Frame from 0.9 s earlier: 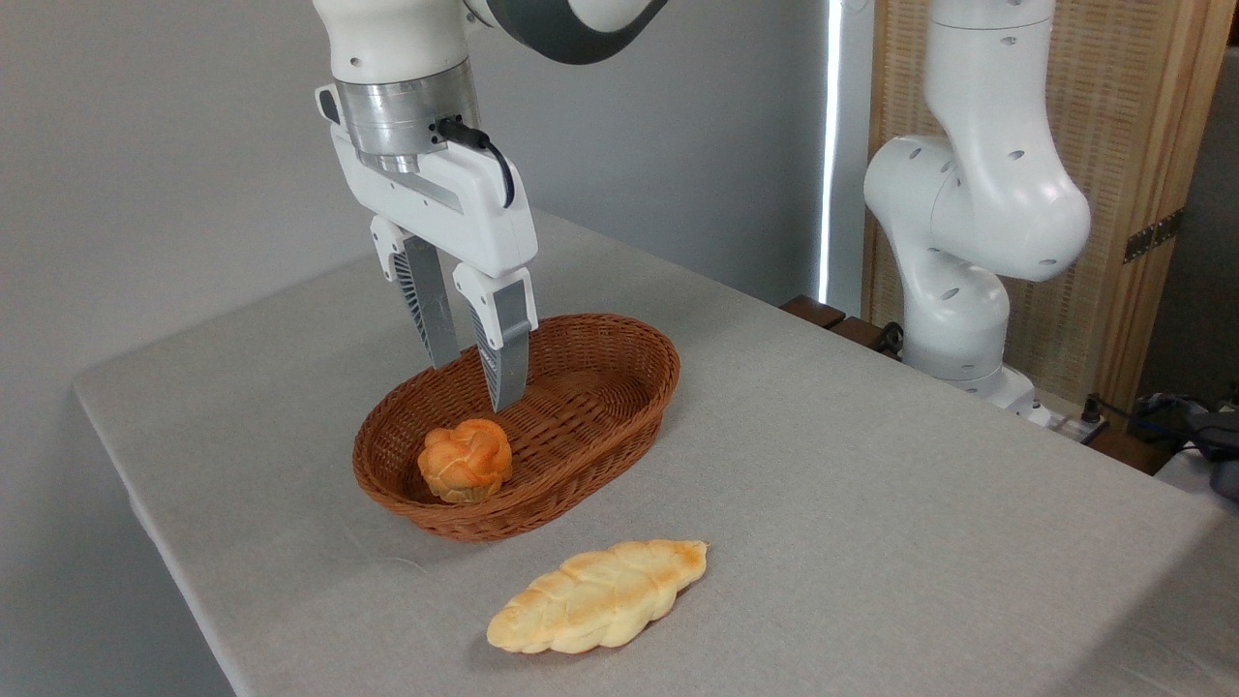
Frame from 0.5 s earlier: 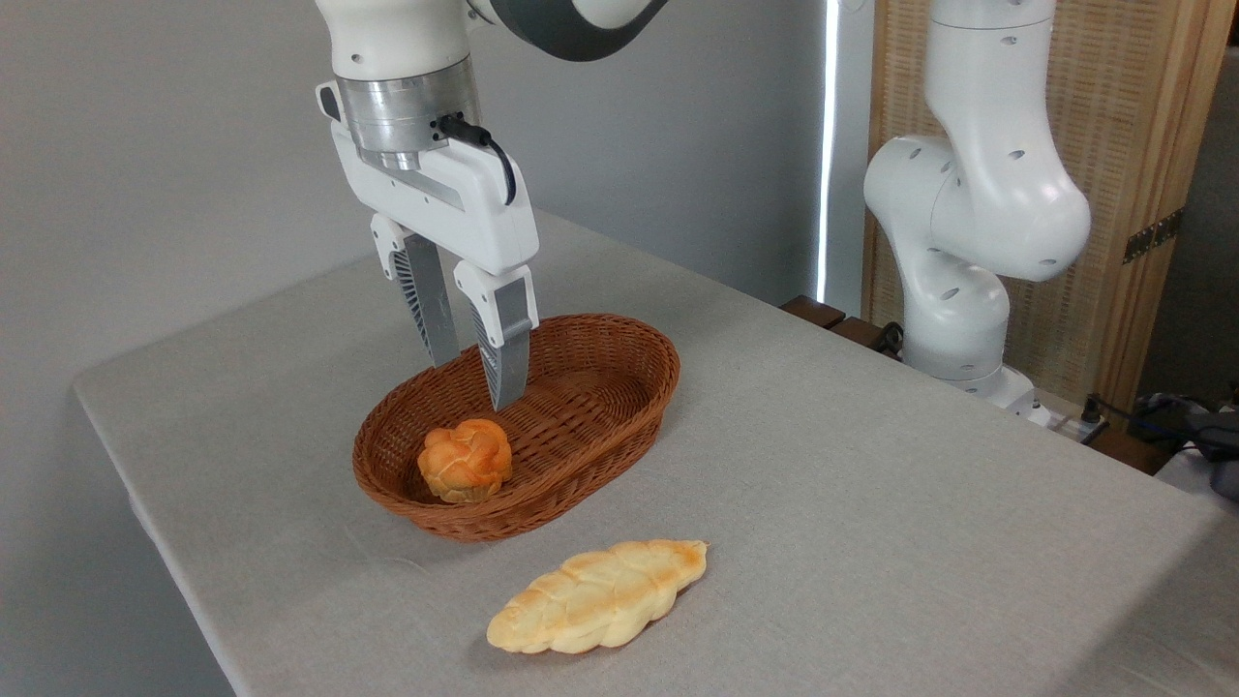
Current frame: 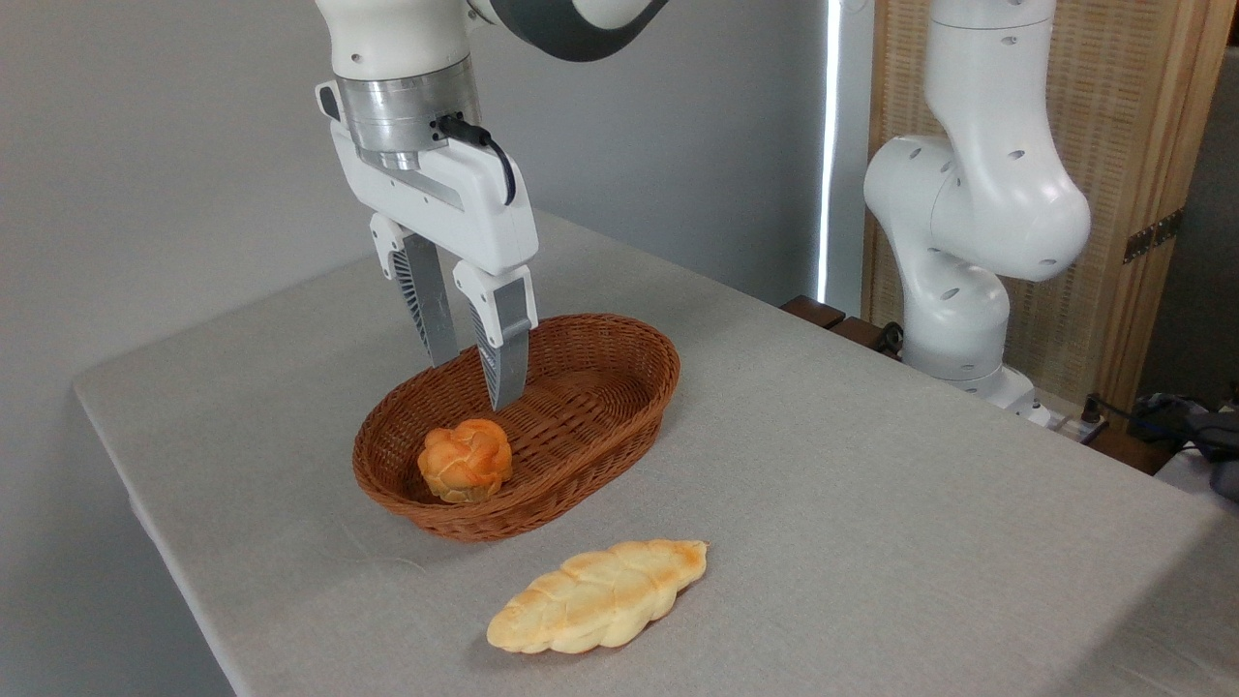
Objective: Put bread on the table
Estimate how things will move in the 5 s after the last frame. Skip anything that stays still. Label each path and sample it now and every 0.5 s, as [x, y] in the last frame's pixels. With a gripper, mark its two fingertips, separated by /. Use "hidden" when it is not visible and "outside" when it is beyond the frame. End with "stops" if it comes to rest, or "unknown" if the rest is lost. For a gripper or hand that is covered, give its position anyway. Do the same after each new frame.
round orange bread bun: [465, 461] [465, 461] [465, 461] [465, 461] [463, 459] [463, 459] [462, 458] [484, 429] [587, 394] [688, 395] [716, 451]
robot gripper: [445, 362]/[505, 405] [429, 386]/[489, 427] [428, 412]/[484, 452] [437, 441]/[486, 478] [437, 444]/[485, 481] [439, 445]/[483, 480] [444, 449]/[479, 474] [470, 422]/[498, 440] [581, 391]/[594, 410] [691, 392]/[686, 418] [716, 410]/[704, 460]

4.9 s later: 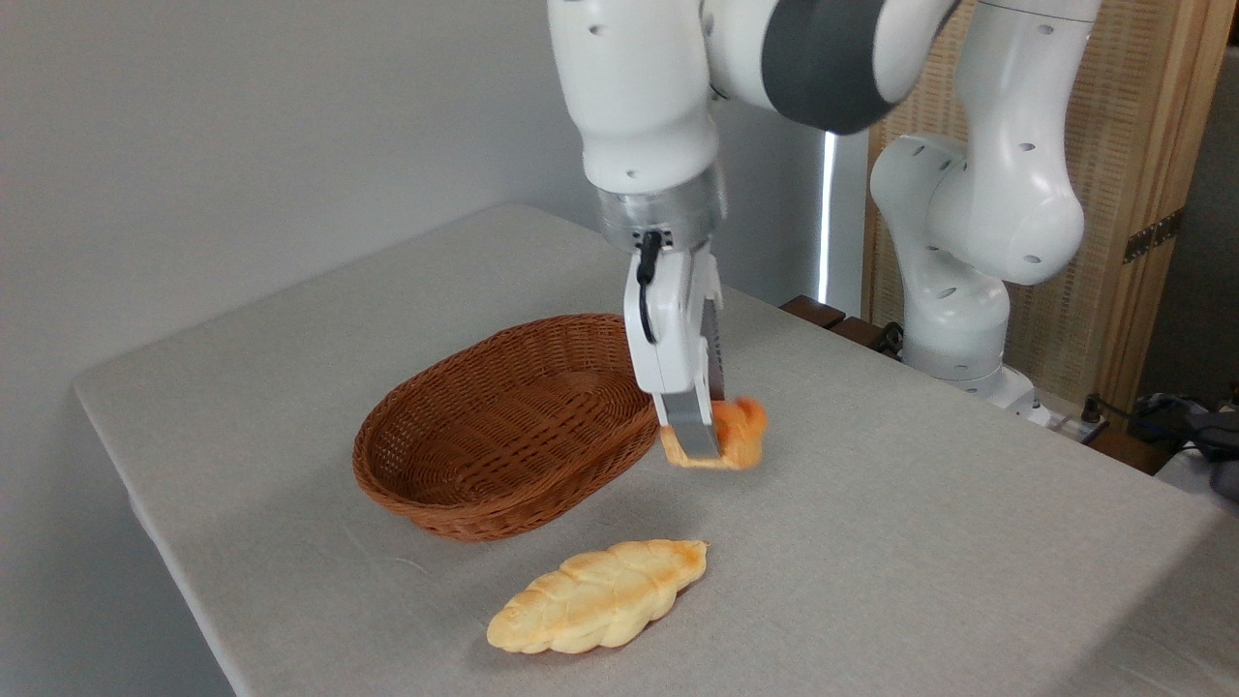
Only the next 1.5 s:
round orange bread bun: [712, 434] [730, 521] stops
robot gripper: [714, 412]/[703, 457] [724, 403]/[710, 470] [575, 358]/[612, 412] [486, 331]/[554, 378]

